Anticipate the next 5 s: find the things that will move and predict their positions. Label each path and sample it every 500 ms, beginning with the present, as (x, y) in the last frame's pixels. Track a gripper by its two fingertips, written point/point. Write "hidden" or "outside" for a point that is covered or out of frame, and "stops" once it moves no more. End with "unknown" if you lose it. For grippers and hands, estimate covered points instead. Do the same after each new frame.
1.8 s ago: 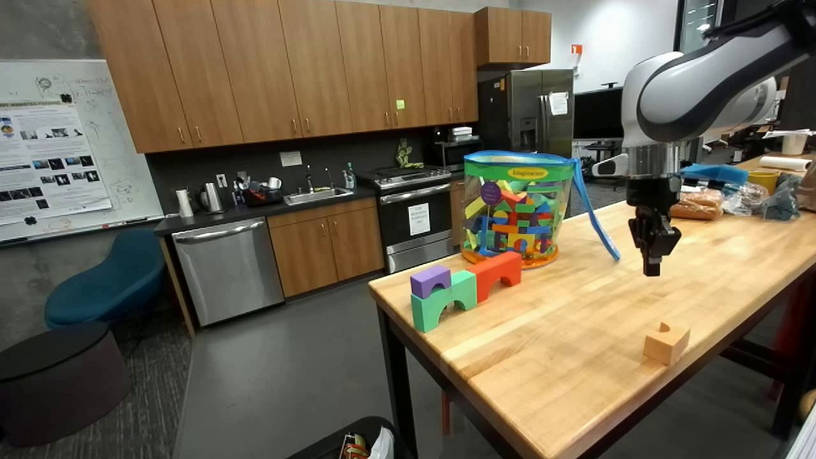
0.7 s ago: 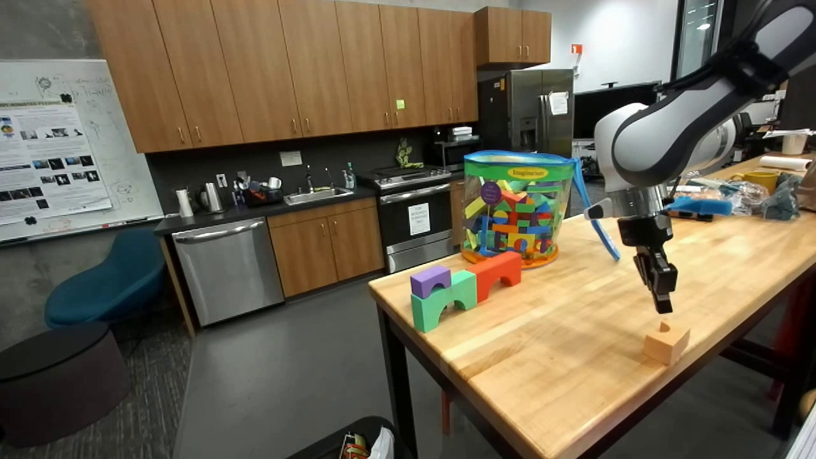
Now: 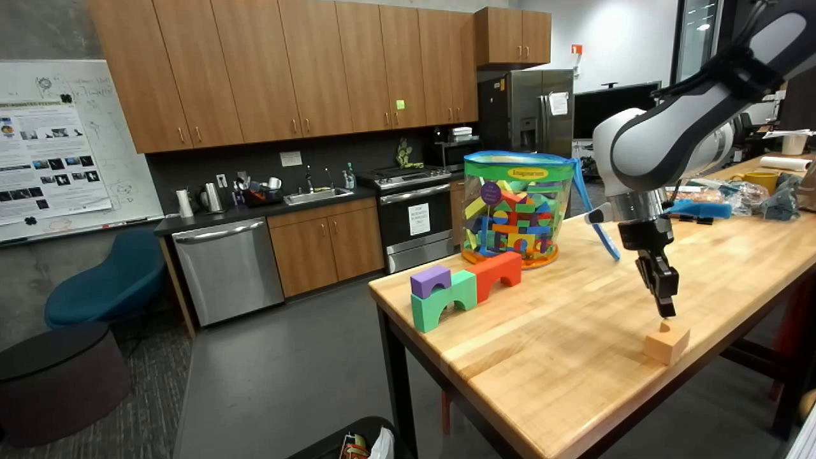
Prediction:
gripper: (668, 317)/(668, 317) (667, 319)/(668, 319) (660, 319)/(661, 319) (654, 319)/(654, 319) (648, 335)/(648, 335) (604, 313)/(604, 314) (616, 292)/(626, 300) (630, 294)/(665, 304) (632, 303)/(673, 313) (626, 312)/(664, 324) (633, 323)/(670, 333)

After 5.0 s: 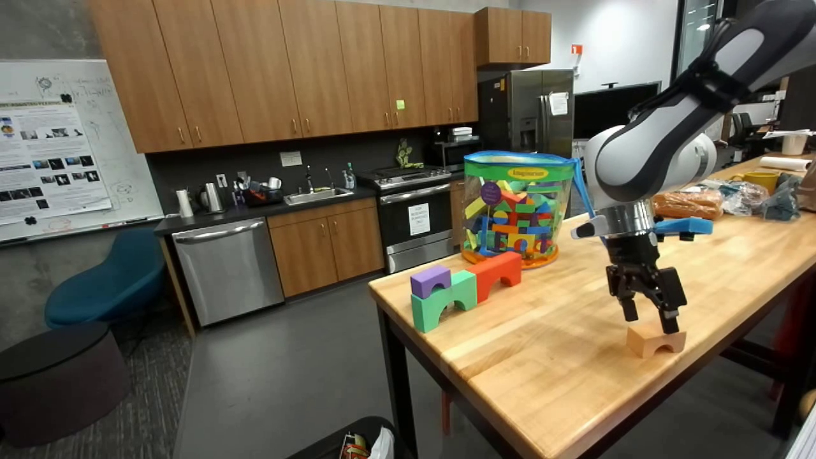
small orange arch block: (655, 339) (646, 333) (628, 321) (607, 297) (584, 273) (556, 254) (527, 251) (505, 255) (493, 256) (476, 256) (471, 260)
gripper: (633, 323)/(670, 333) (634, 328)/(662, 338) (625, 326)/(640, 333) (600, 302)/(616, 310) (578, 278)/(593, 286) (549, 255)/(565, 262) (514, 255)/(530, 261) (503, 259)/(518, 263) (488, 259)/(502, 263) (472, 259)/(485, 262) (467, 263)/(480, 265)

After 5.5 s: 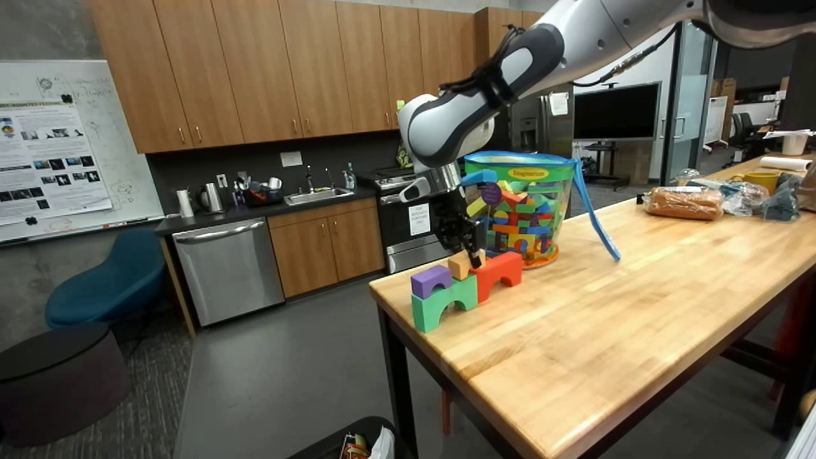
gripper: (465, 266)/(477, 267) (460, 268)/(472, 269) (457, 269)/(470, 270) (457, 271)/(469, 272) (456, 271)/(469, 272) (455, 268)/(472, 269) (453, 262)/(478, 264) (464, 254)/(487, 256) (469, 250)/(490, 254) (471, 251)/(490, 258) (488, 256)/(507, 264)

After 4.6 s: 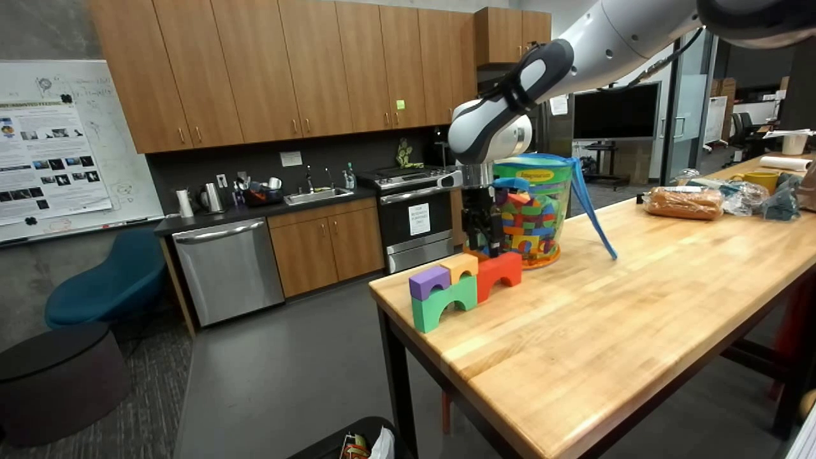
large red arch block: (493, 274) (495, 274) (501, 275) (515, 270) (524, 259) (518, 245) (504, 242) (483, 244) (465, 245) (449, 245) (441, 244)
clear bag of toy blocks: (520, 209) (523, 210) (527, 210) (532, 210) stops
gripper: (474, 251)/(493, 258) (490, 258)/(510, 265) (499, 271)/(510, 276) (514, 265)/(523, 270) (528, 253)/(537, 258) (520, 238)/(530, 243) (505, 237)/(518, 241) (482, 238)/(495, 242) (465, 240)/(480, 244) (449, 239)/(463, 242) (441, 237)/(455, 240)

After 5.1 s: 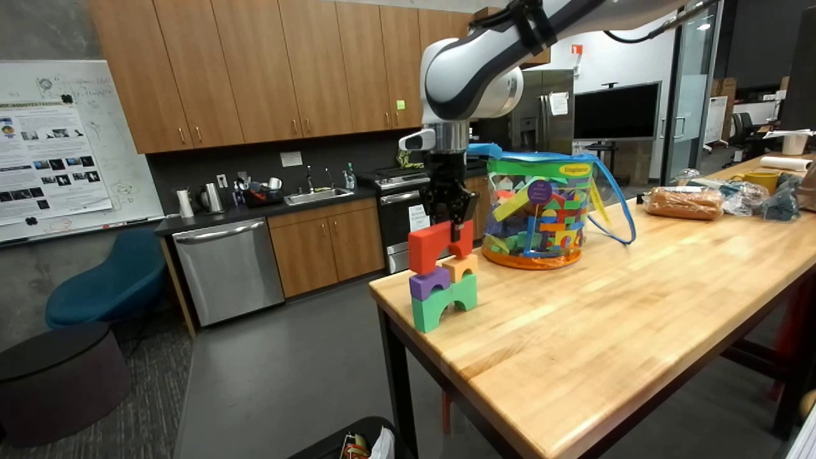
gripper: (441, 238)/(455, 241) (441, 242)/(455, 245) (441, 241)/(455, 245) (436, 236)/(464, 243) (438, 225)/(469, 231) (448, 190)/(479, 196) (465, 155)/(492, 162) (485, 128)/(506, 137) (504, 129)/(522, 140) (522, 139)/(536, 150) (528, 151)/(541, 161)

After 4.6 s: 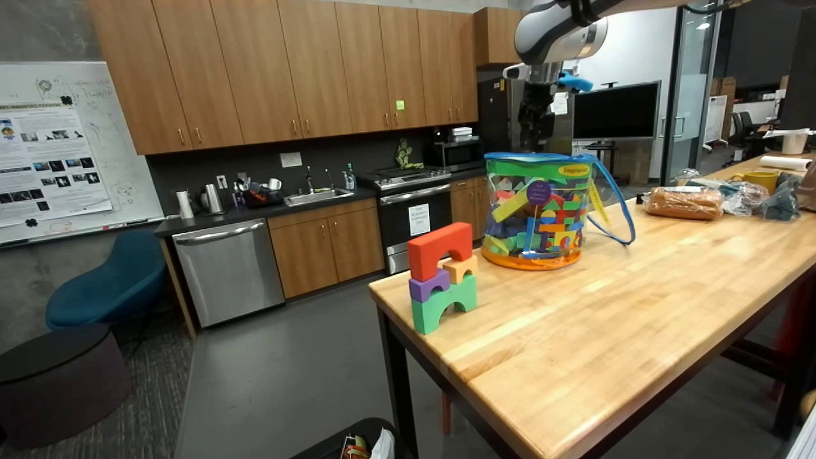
yellow triangular block: (514, 204) (514, 204) (514, 204) (514, 204) (512, 204) (508, 202) (505, 201) (505, 199) (511, 179) (527, 153) (541, 138)
gripper: (524, 141)/(538, 152) (528, 154)/(542, 164) (533, 168)/(546, 178) (538, 180)/(552, 188) (533, 184)/(546, 193) (523, 180)/(533, 192) (525, 181)/(528, 187) (525, 178)/(528, 184) (528, 159)/(529, 165) (539, 137)/(540, 143) (556, 119)/(557, 124)

